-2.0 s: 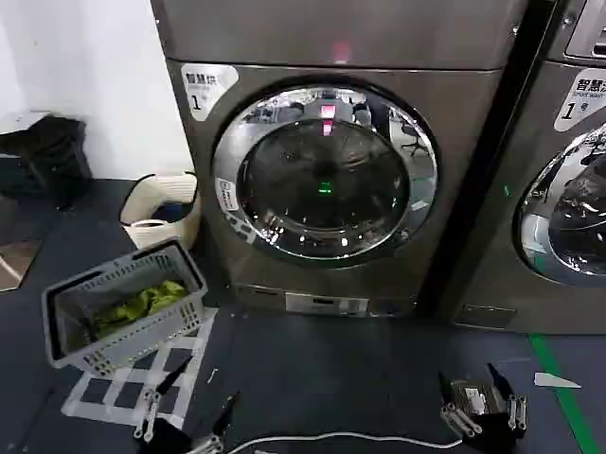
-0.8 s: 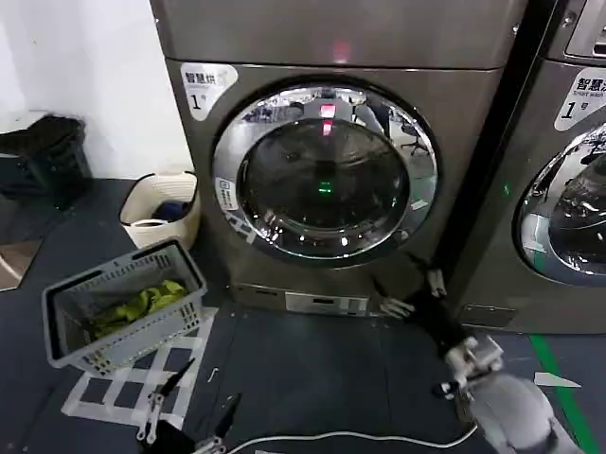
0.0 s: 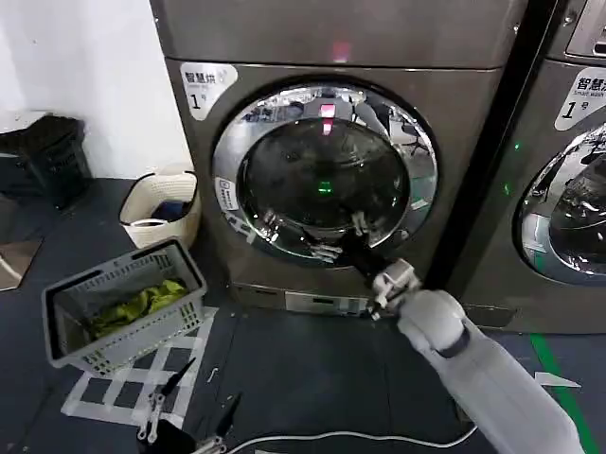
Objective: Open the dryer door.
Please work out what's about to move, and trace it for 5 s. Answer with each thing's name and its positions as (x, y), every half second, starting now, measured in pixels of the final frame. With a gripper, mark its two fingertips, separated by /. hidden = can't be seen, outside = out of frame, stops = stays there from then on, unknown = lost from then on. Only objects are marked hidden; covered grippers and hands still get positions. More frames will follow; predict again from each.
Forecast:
round chrome and glass dryer door: (325, 174) (325, 174) (325, 174) (325, 174) (325, 174) (325, 174) (328, 173) (328, 173) (323, 178) (320, 188) (318, 202)
left gripper: (196, 358)/(242, 393) (196, 357)/(242, 392) (196, 357)/(243, 392) (196, 356)/(243, 391) (195, 356)/(242, 390) (194, 355)/(241, 389) (194, 355)/(241, 389) (193, 355)/(241, 389) (193, 355)/(240, 389) (178, 346)/(224, 376) (98, 322)/(171, 332)
right gripper: (299, 229)/(335, 201) (276, 222)/(310, 195) (255, 220)/(290, 196) (241, 216)/(276, 192) (231, 212)/(266, 187) (225, 211)/(258, 185) (223, 210)/(252, 182) (219, 208)/(246, 184) (213, 228)/(237, 194) (218, 263)/(236, 217) (222, 288)/(236, 235)

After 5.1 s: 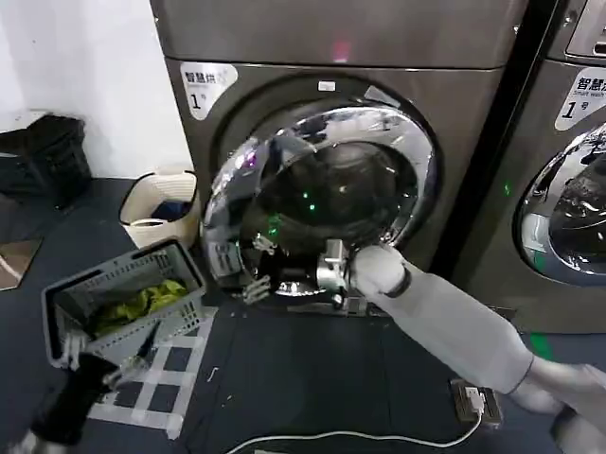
round chrome and glass dryer door: (318, 205) (330, 223) (343, 241) (363, 259) (417, 277) (479, 291) (525, 284) (535, 257) (543, 235) stops
left gripper: (80, 317)/(159, 322) (140, 278)/(197, 297) (200, 240)/(236, 273) (263, 212)/(282, 257) (338, 228)/(361, 276) (410, 240)/(434, 290) (458, 244)/(481, 292) (476, 242)/(503, 288) (467, 243)/(498, 285) (350, 253)/(382, 288) (243, 261)/(275, 287)
right gripper: (223, 292)/(236, 238) (275, 320)/(280, 264) (327, 347)/(324, 289) (369, 369)/(360, 309) outside outside outside outside outside outside outside

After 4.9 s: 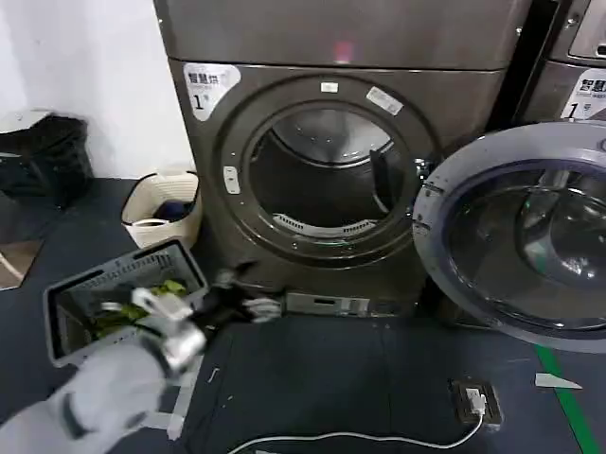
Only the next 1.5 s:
left gripper: (257, 261)/(290, 289) (188, 259)/(218, 280) (119, 257)/(146, 270) (64, 255)/(88, 262)

